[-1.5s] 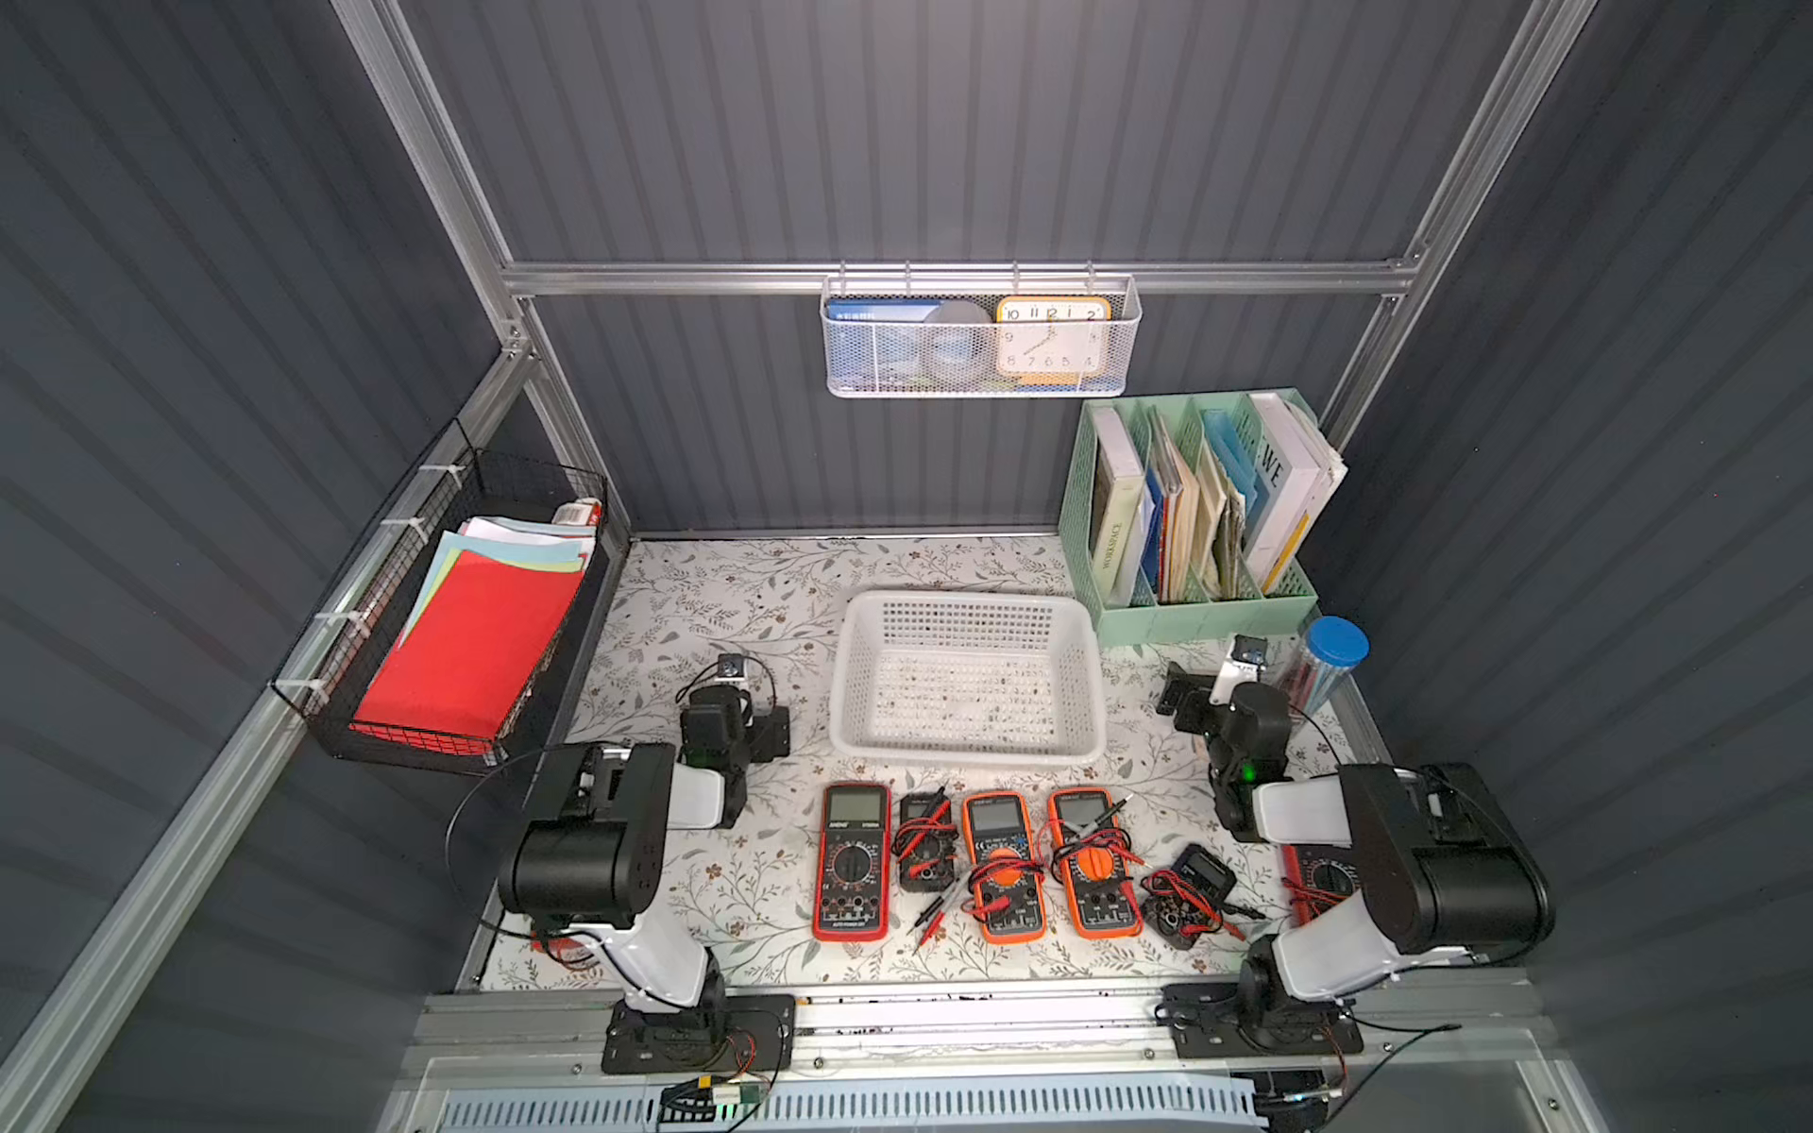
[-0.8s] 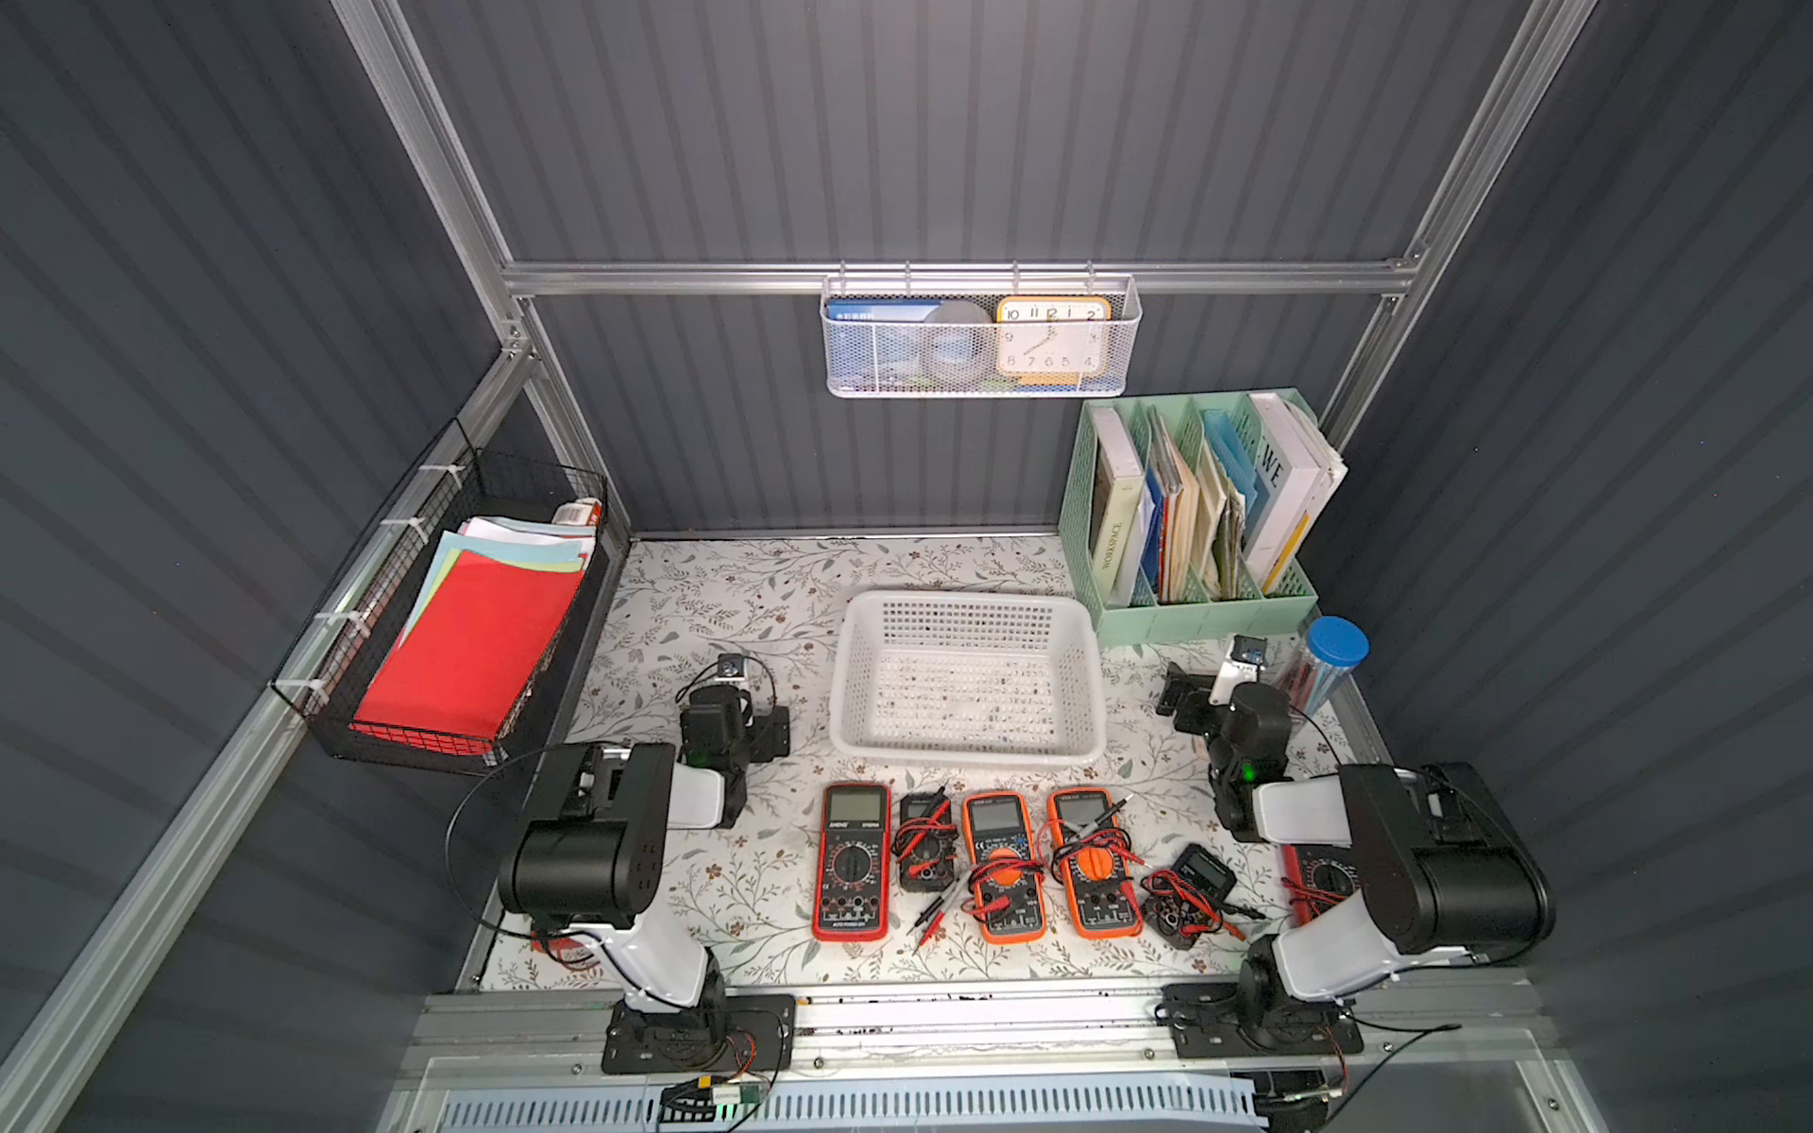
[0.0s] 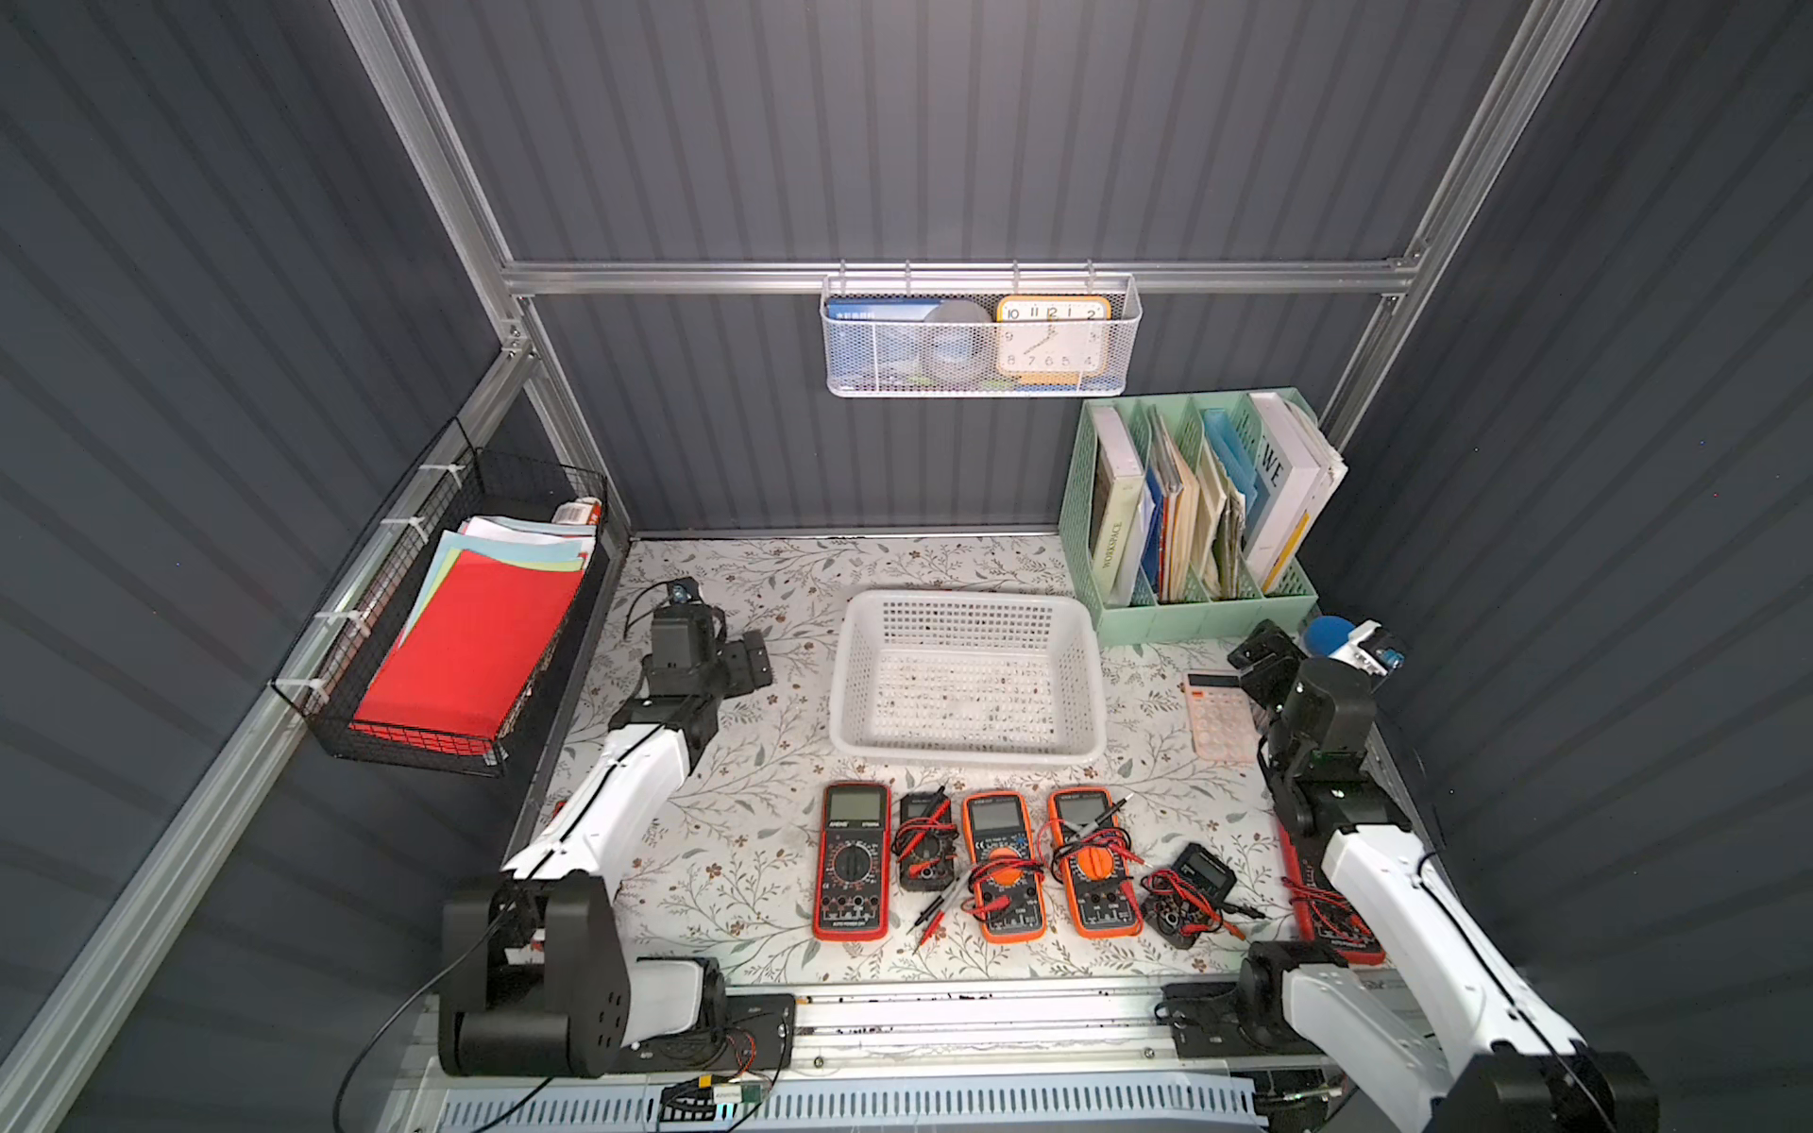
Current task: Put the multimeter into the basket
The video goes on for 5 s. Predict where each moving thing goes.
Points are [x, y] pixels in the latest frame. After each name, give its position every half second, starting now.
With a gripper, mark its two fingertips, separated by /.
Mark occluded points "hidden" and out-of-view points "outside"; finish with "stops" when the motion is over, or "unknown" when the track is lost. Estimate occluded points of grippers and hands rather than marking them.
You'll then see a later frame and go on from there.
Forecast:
robot's left gripper: [687, 662]/[755, 647] [743, 710]/[813, 684] [775, 743]/[847, 723] [785, 736]/[857, 718] stops
robot's right gripper: [1262, 625]/[1318, 672] [1185, 681]/[1233, 713] [1088, 812]/[1156, 821] [1066, 829]/[1140, 830] [1051, 840]/[1123, 837] [1065, 851]/[1139, 848] [1067, 869]/[1141, 865] [1059, 852]/[1133, 849] [1063, 863]/[1137, 859] [1061, 868]/[1134, 863] [1056, 880]/[1120, 874]

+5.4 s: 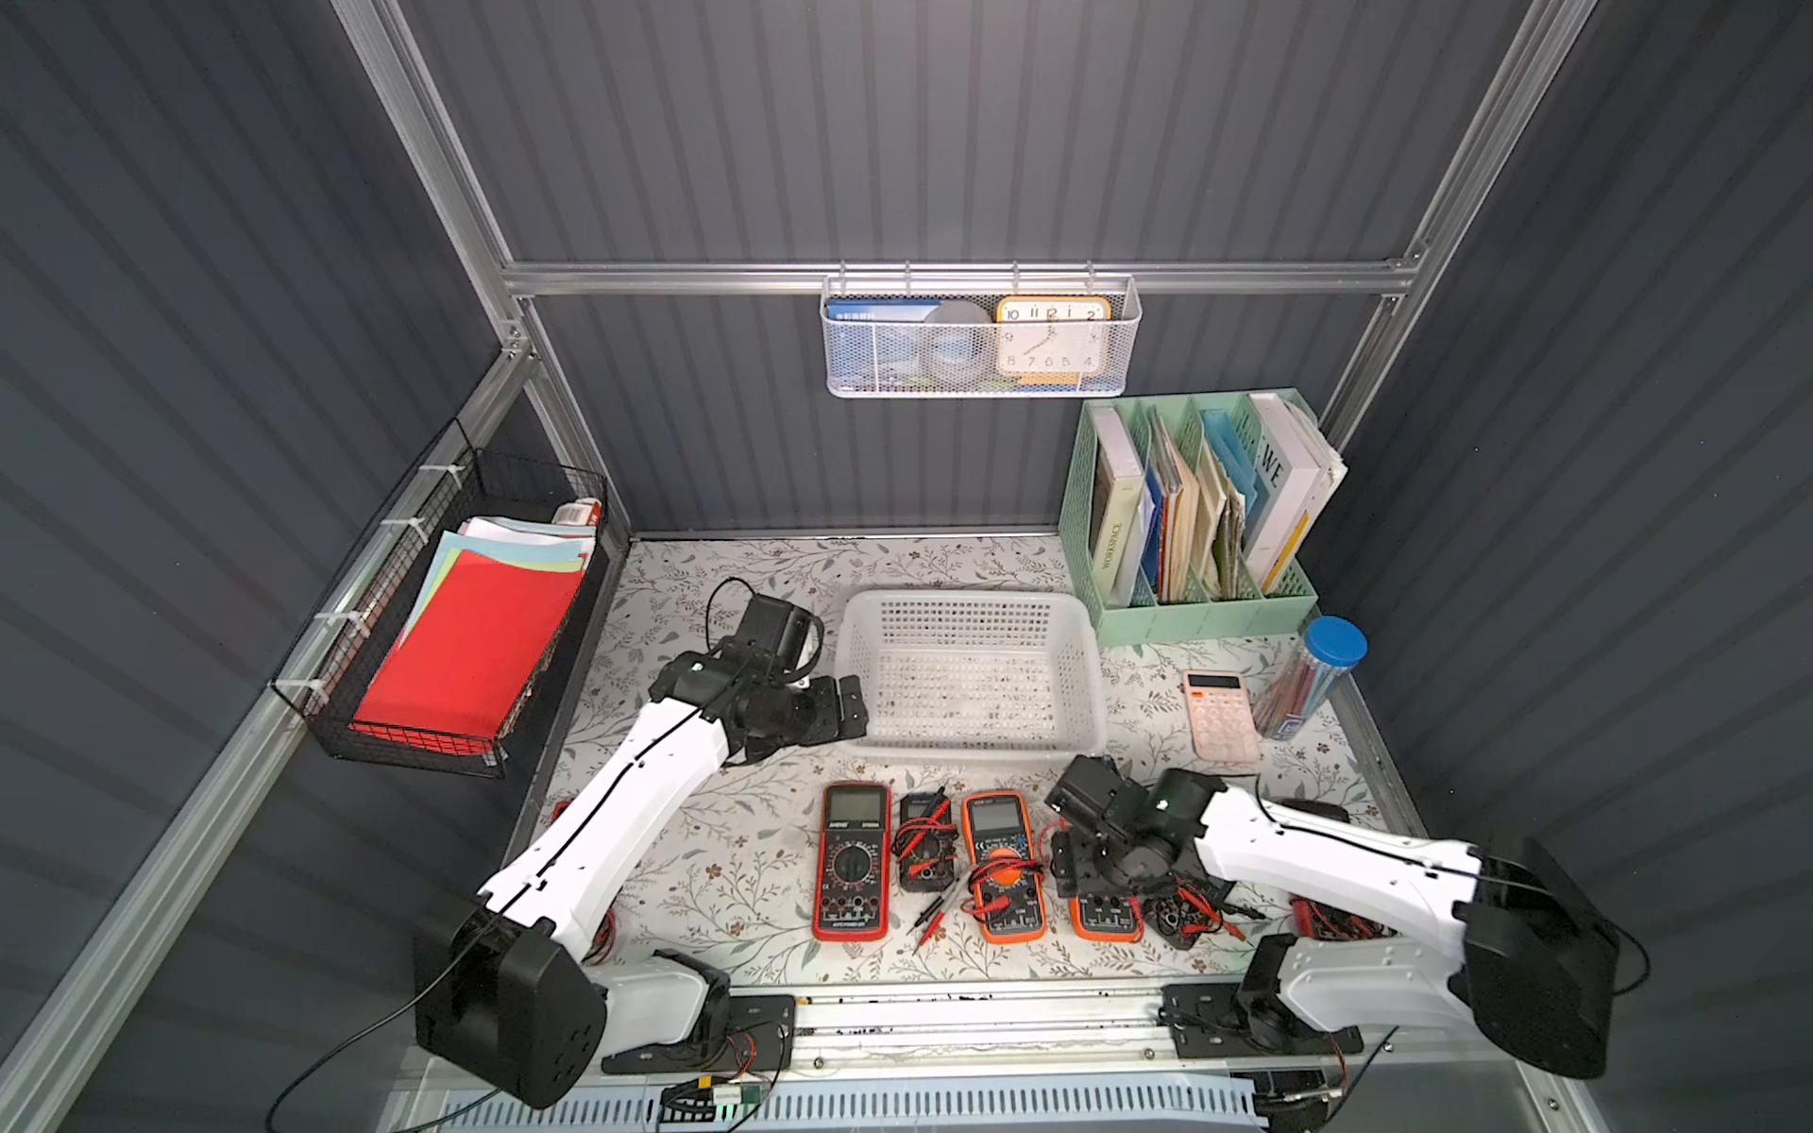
orange multimeter with leads: [1102, 867] [1114, 791] [1067, 705] [1031, 657] [1030, 670] [1029, 683] stops
robot's right gripper: [1064, 876]/[1127, 873] [1080, 814]/[1148, 812] [1012, 688]/[1076, 684] [995, 666]/[1053, 664] [1003, 690]/[1058, 688] [1001, 698]/[1056, 697] [997, 668]/[1061, 669] [985, 644]/[1055, 643] [963, 767]/[1034, 750] [965, 825]/[1035, 811] [963, 833]/[1033, 821]

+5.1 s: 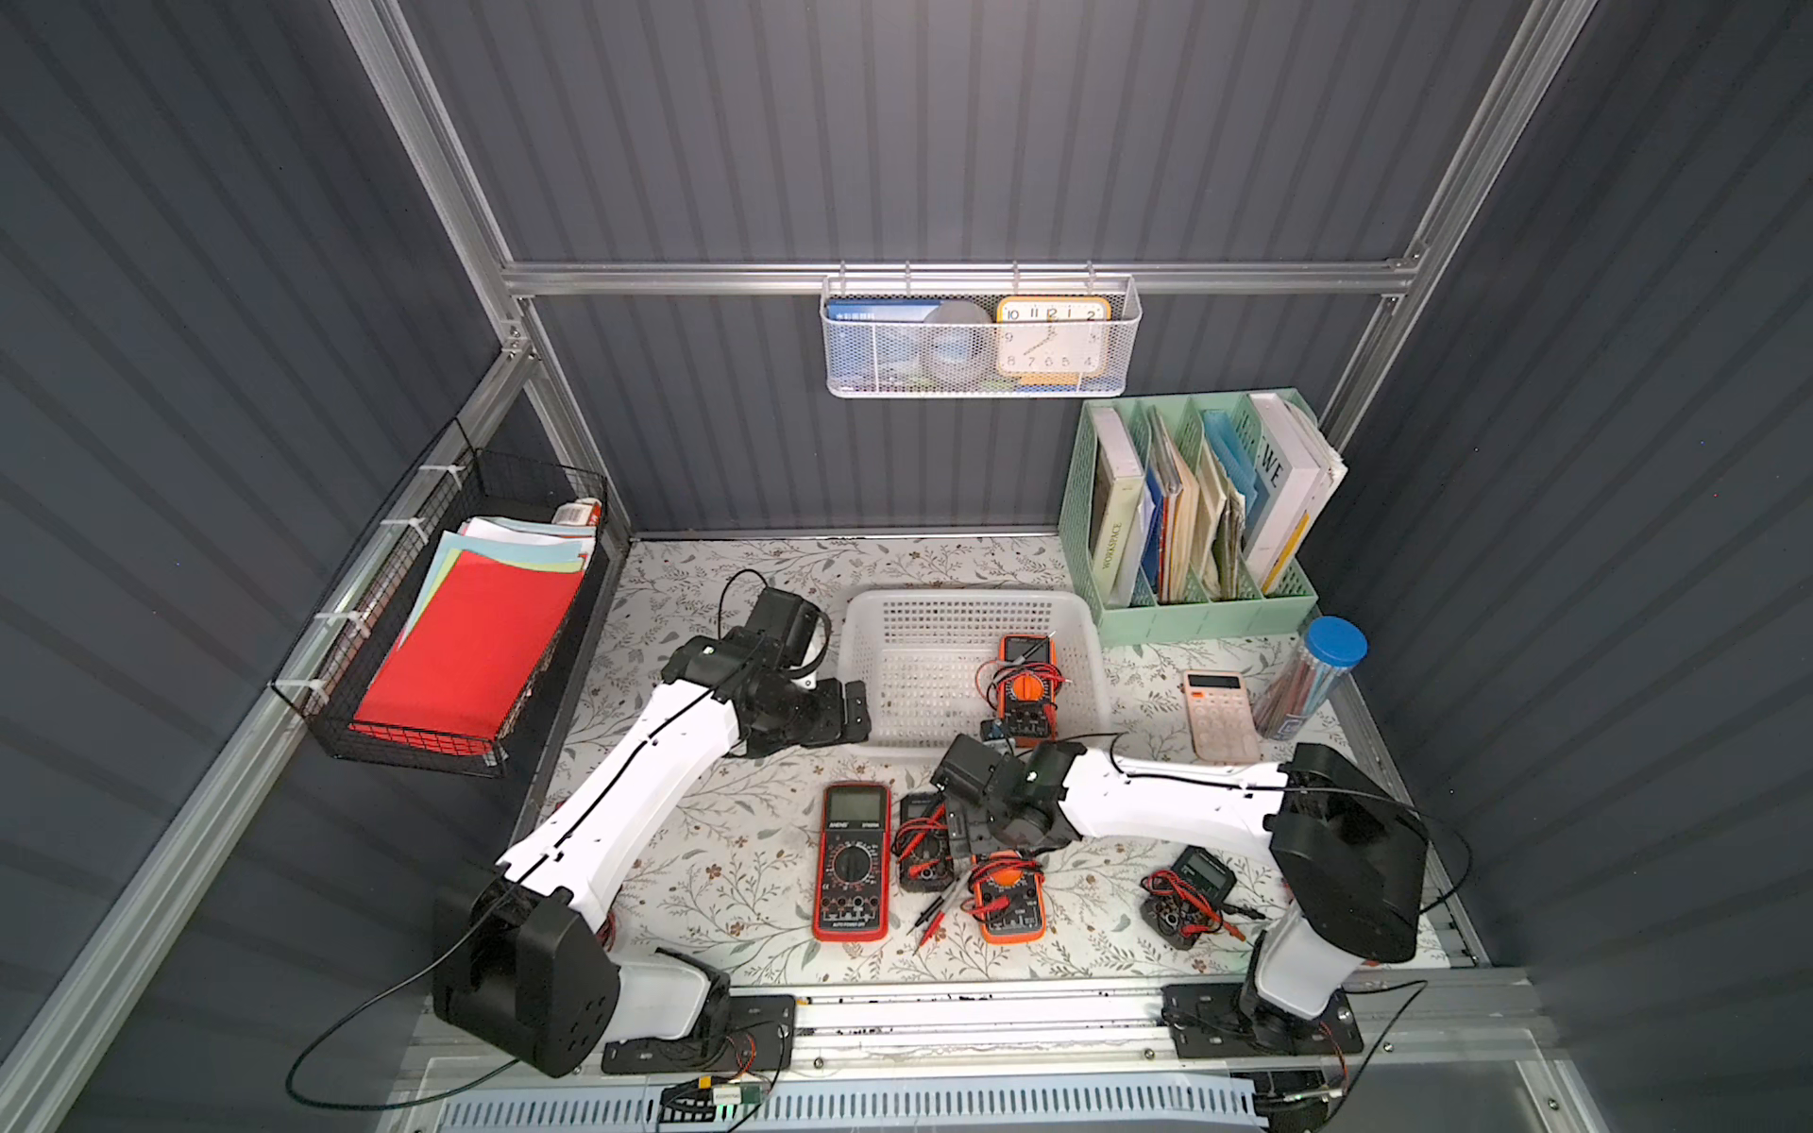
orange multimeter with leads: [1003, 864] [1003, 864] [1003, 864] [1011, 874] [1042, 884] [1002, 794] [980, 714] [971, 700] stops
robot's right gripper: [962, 831]/[1031, 820] [964, 830]/[1027, 820] [963, 832]/[1031, 821] [969, 833]/[1031, 824] [997, 839]/[1063, 828] [947, 747]/[1014, 737] [955, 628]/[1018, 629] [937, 629]/[995, 631] [936, 657]/[991, 657] [931, 654]/[992, 654] [924, 616]/[989, 616]

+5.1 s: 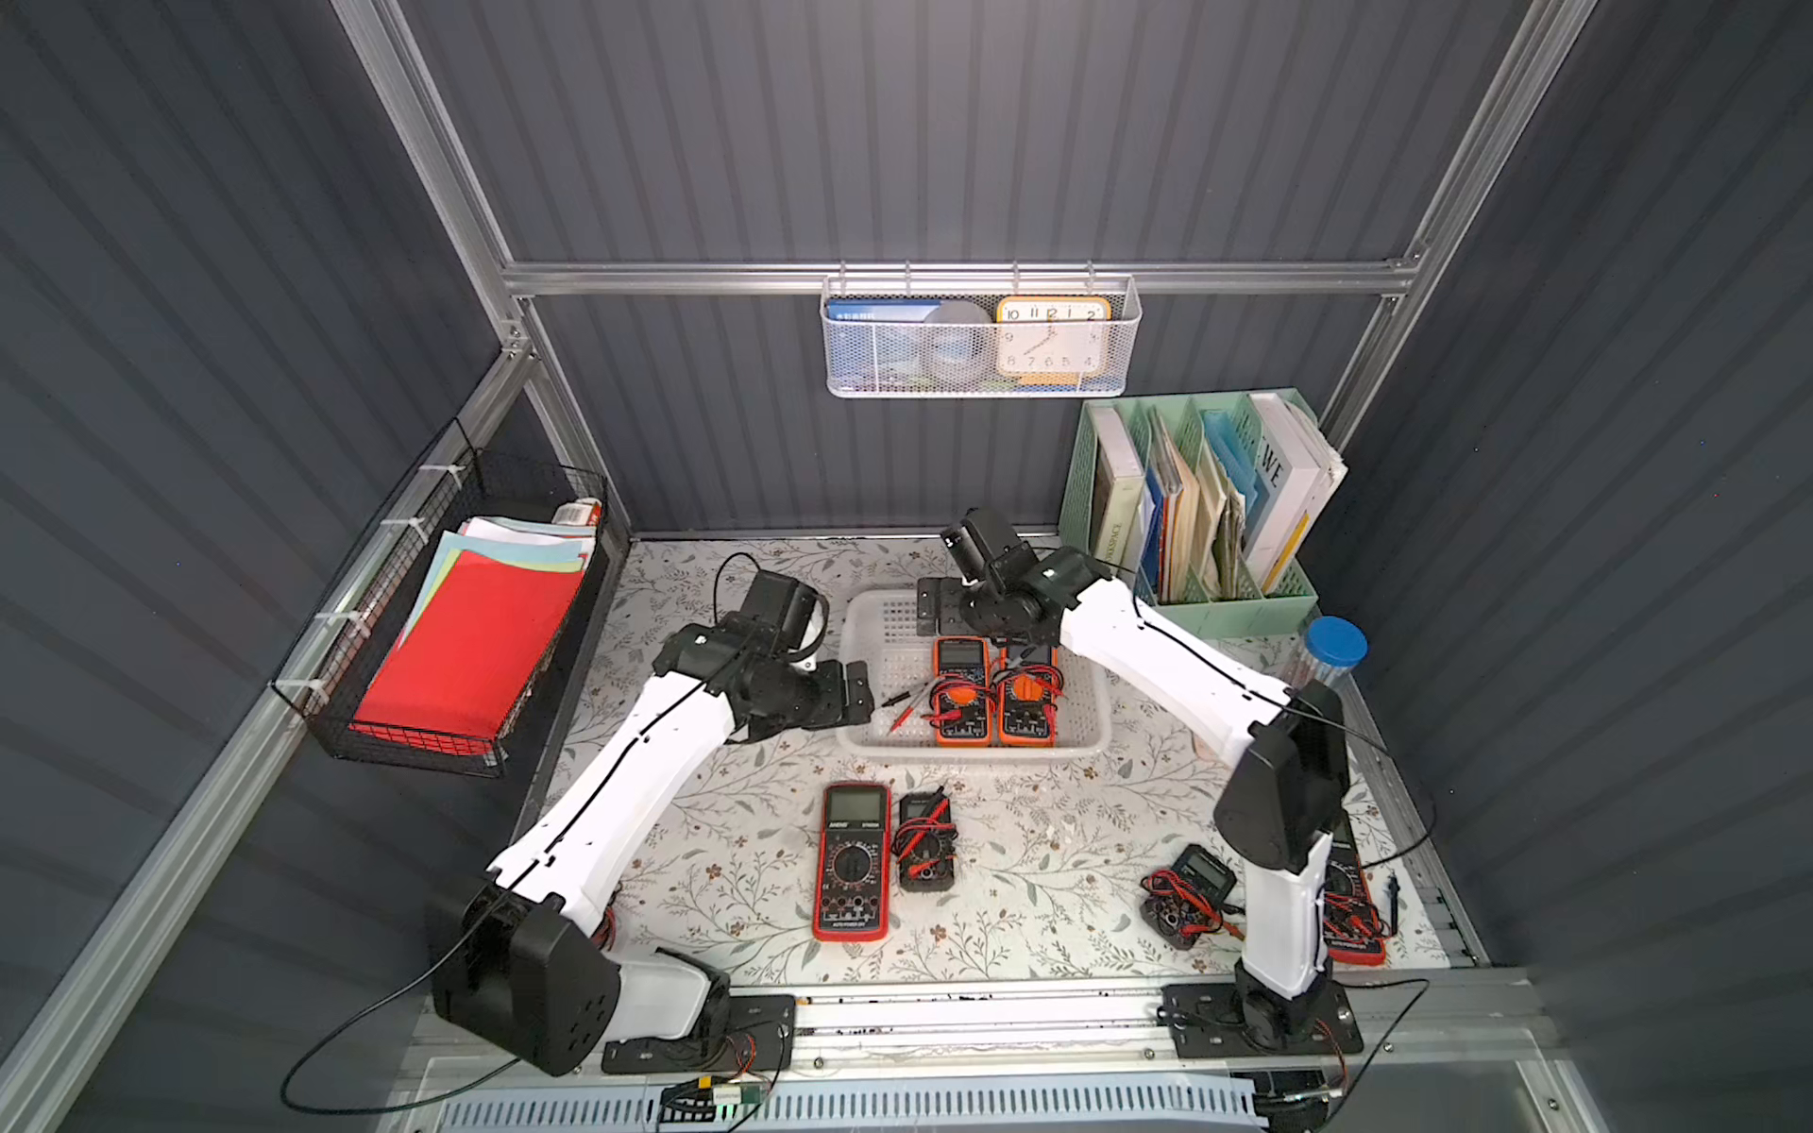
robot's right gripper: [919, 613]/[986, 612] [964, 743]/[1036, 736] [929, 811]/[1000, 807] [895, 821]/[965, 815] [886, 823]/[951, 816] [902, 837]/[967, 828] [889, 833]/[951, 823] [898, 832]/[945, 825] [907, 852]/[975, 838] [909, 877]/[978, 848] [921, 890]/[981, 845]

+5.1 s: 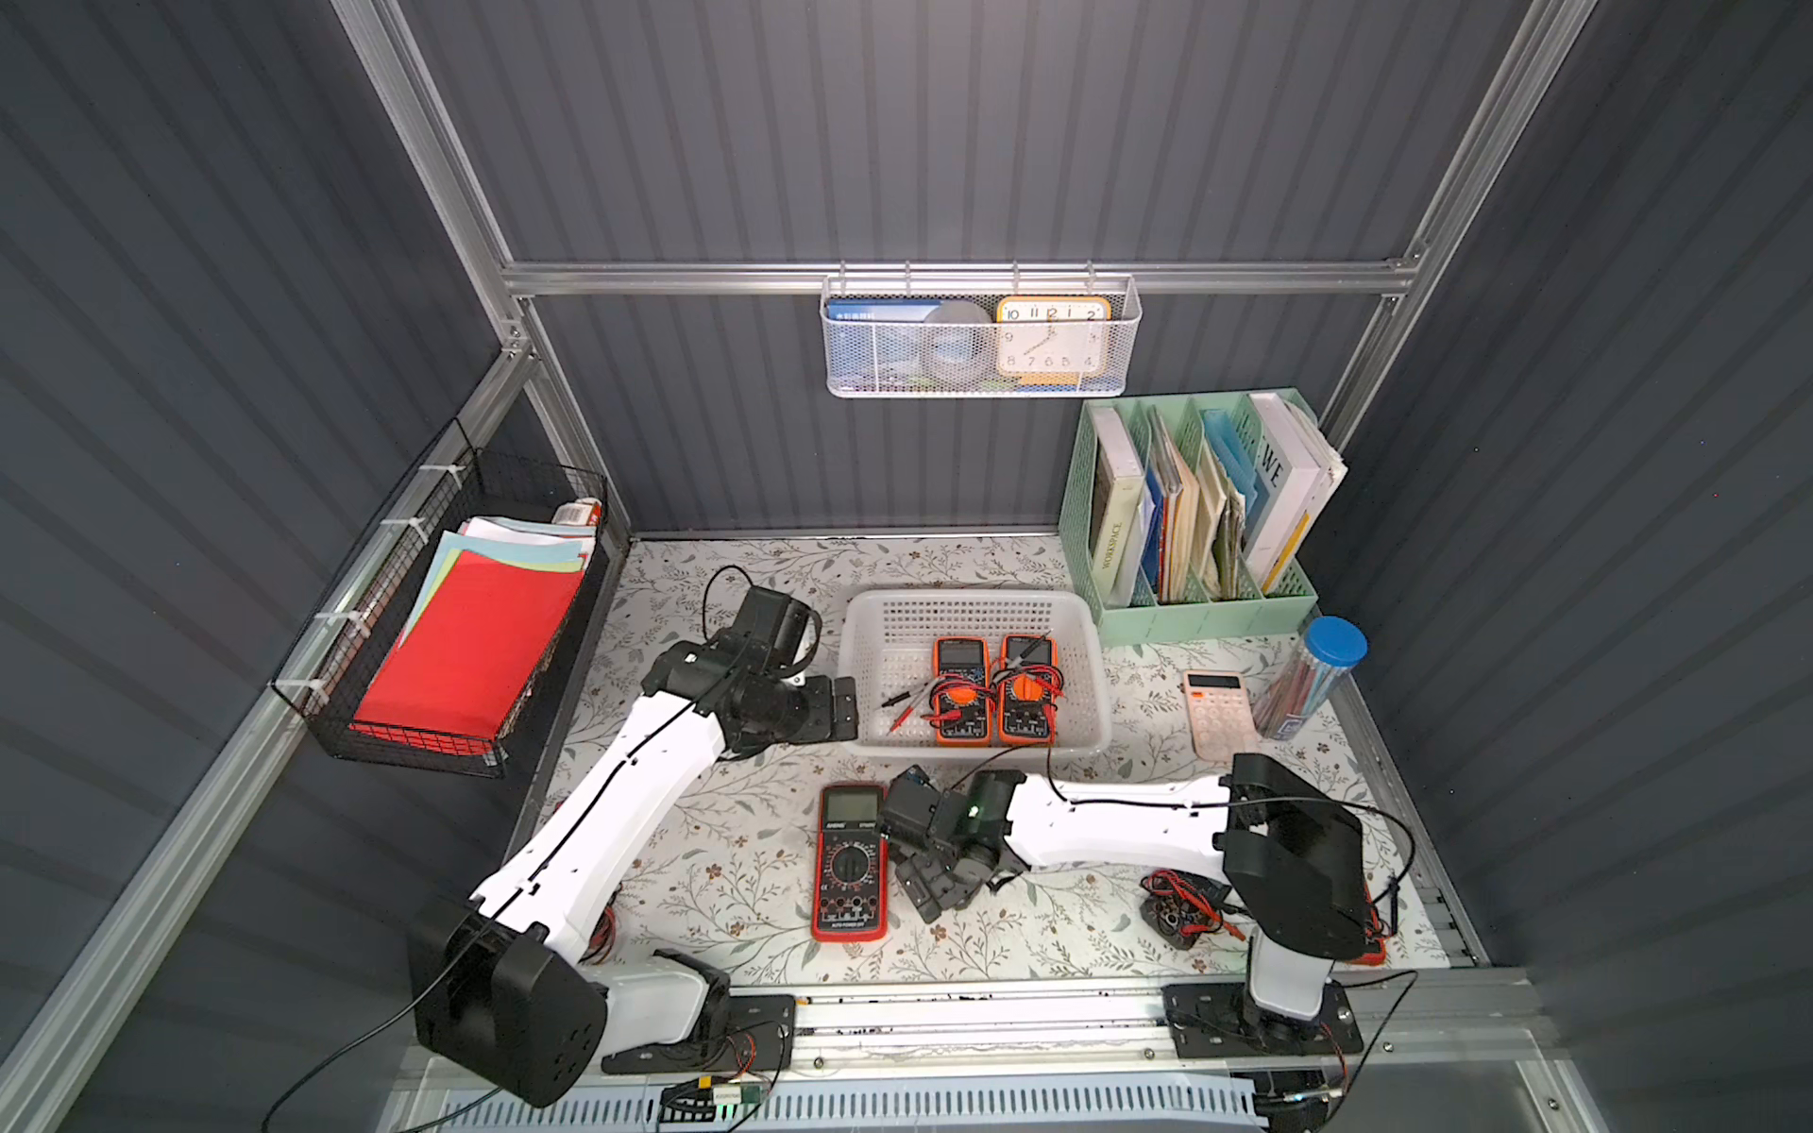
small black multimeter with leads: [943, 858] [947, 858] [952, 832] [939, 734] [915, 667] [900, 666] [895, 676] stops
robot's left gripper: [780, 728]/[853, 719] [780, 728]/[853, 719] [781, 717]/[854, 708] [762, 656]/[839, 645] [751, 656]/[827, 638] [755, 658]/[829, 638] [757, 659]/[831, 638] [758, 659]/[833, 640] [812, 708]/[886, 699] [814, 757]/[890, 756] [793, 855]/[870, 862]
robot's right gripper: [925, 891]/[983, 845] [925, 891]/[975, 852] [940, 878]/[984, 846] [908, 732]/[961, 717] [886, 656]/[937, 657] [876, 670]/[923, 678] [863, 669]/[921, 679] [876, 606]/[939, 616] [1045, 705]/[1115, 723] [1080, 781]/[1150, 805] [1057, 783]/[1125, 804]

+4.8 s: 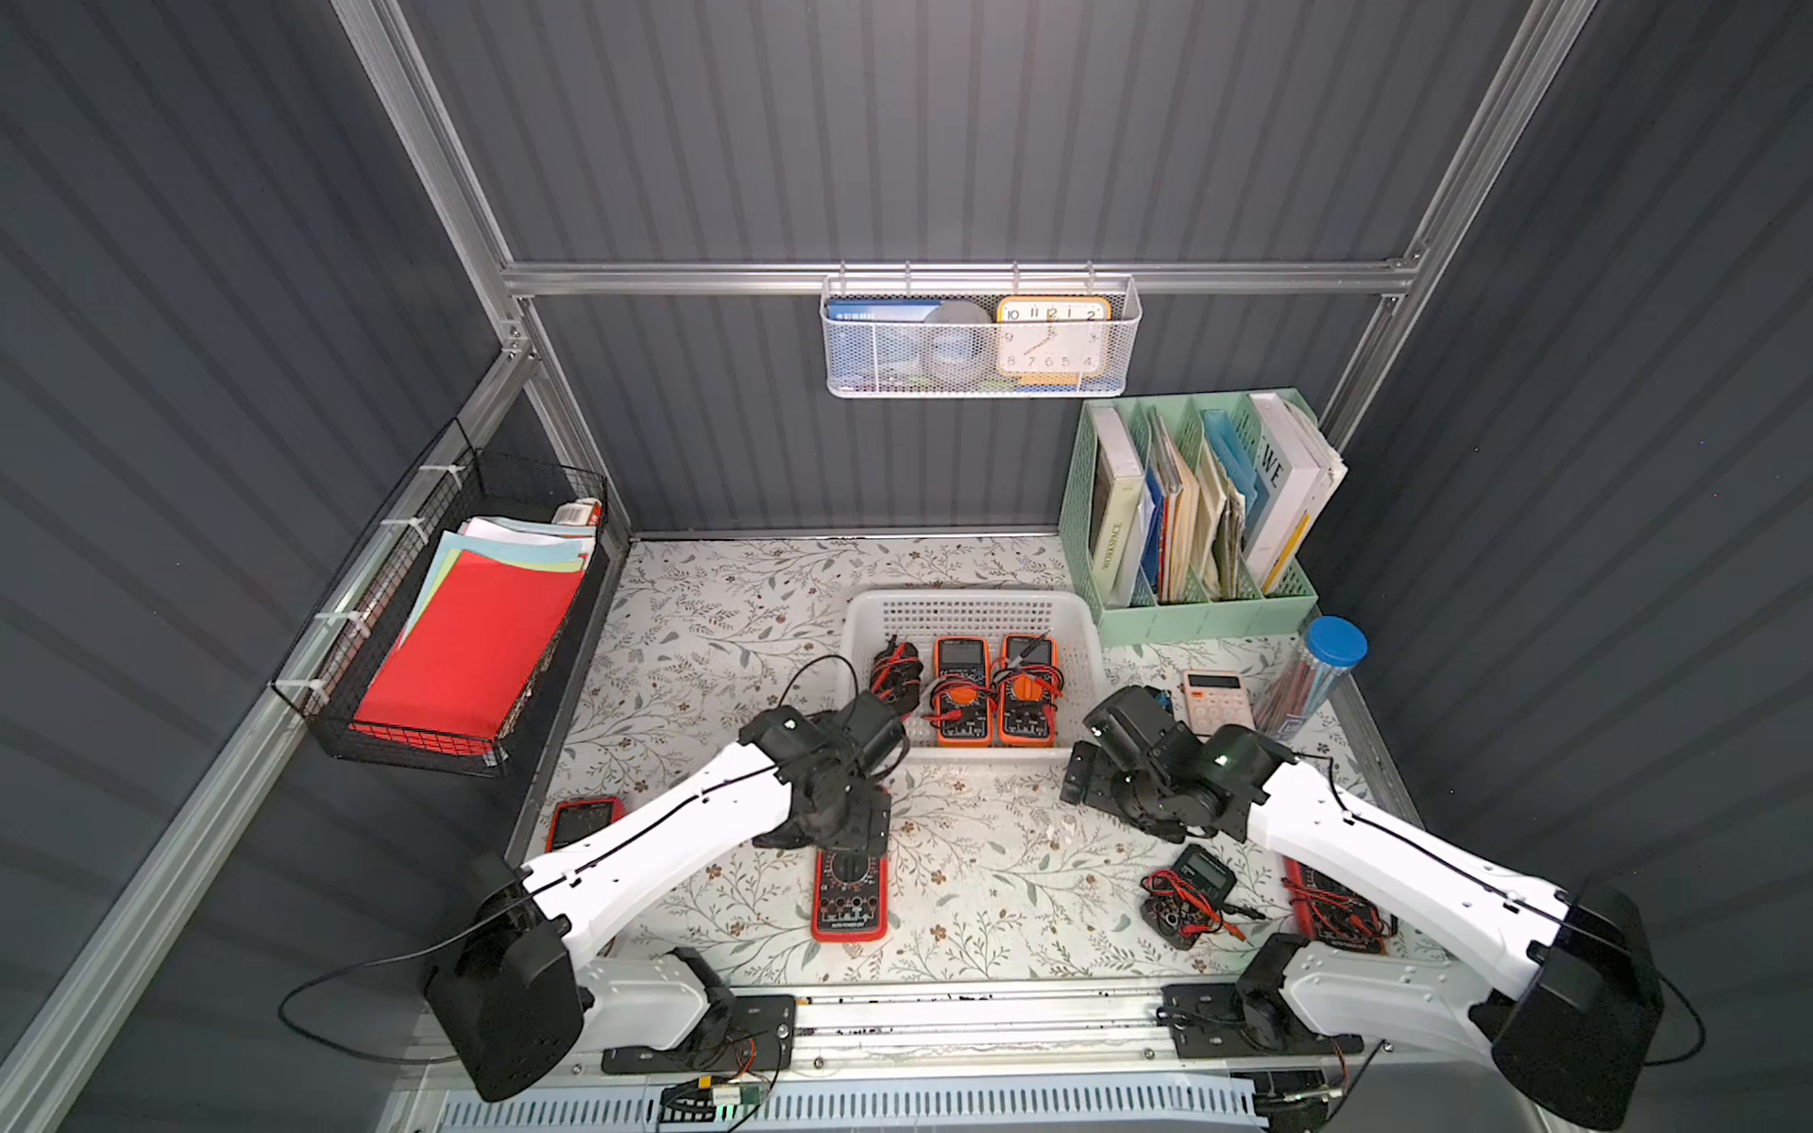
large red multimeter: [853, 861] [853, 861] [853, 861] [848, 859] [843, 856] [839, 821] [839, 821] [884, 753] [900, 680] [891, 663] [892, 659]
robot's left gripper: [790, 831]/[868, 836] [807, 863]/[882, 866] [815, 874]/[889, 871] [818, 880]/[886, 875] [810, 878]/[880, 872] [811, 821]/[886, 817] [807, 830]/[882, 830] [838, 778]/[914, 781] [864, 679]/[931, 688] stops
robot's right gripper: [1067, 781]/[1135, 804] [1051, 782]/[1118, 802] [1047, 784]/[1115, 802] [1045, 781]/[1112, 798] [1045, 781]/[1113, 797] [1037, 768]/[1103, 786] [1032, 763]/[1098, 781] stops

